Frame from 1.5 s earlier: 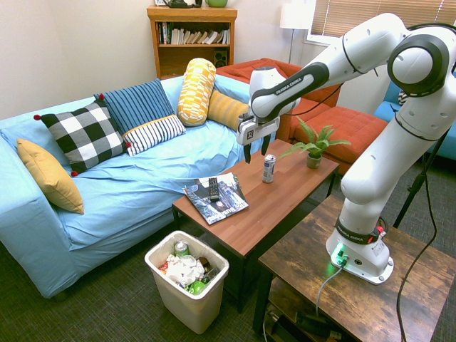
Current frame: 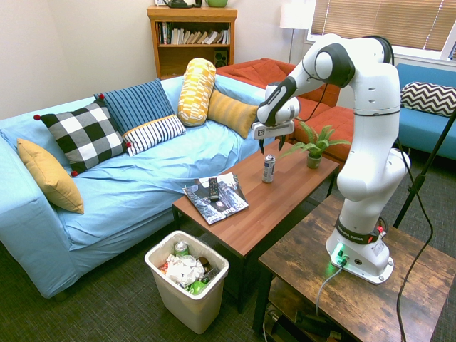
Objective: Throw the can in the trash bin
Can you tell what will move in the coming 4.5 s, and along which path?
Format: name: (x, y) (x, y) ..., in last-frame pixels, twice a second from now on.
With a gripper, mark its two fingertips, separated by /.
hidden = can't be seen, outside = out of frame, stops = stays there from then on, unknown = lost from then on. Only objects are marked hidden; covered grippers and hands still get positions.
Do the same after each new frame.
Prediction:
silver drink can: (269, 169) (269, 169) (269, 169) (269, 169) (269, 168) (252, 168) (215, 168) (186, 190) (176, 216) (178, 229)
robot gripper: (263, 153)/(279, 150) (263, 160)/(279, 157) (262, 166)/(278, 163) (262, 169)/(277, 166) (263, 170)/(275, 168) (247, 170)/(257, 167) (211, 171)/(221, 165) (183, 196)/(194, 186) (173, 224)/(183, 213) (175, 238)/(185, 226)

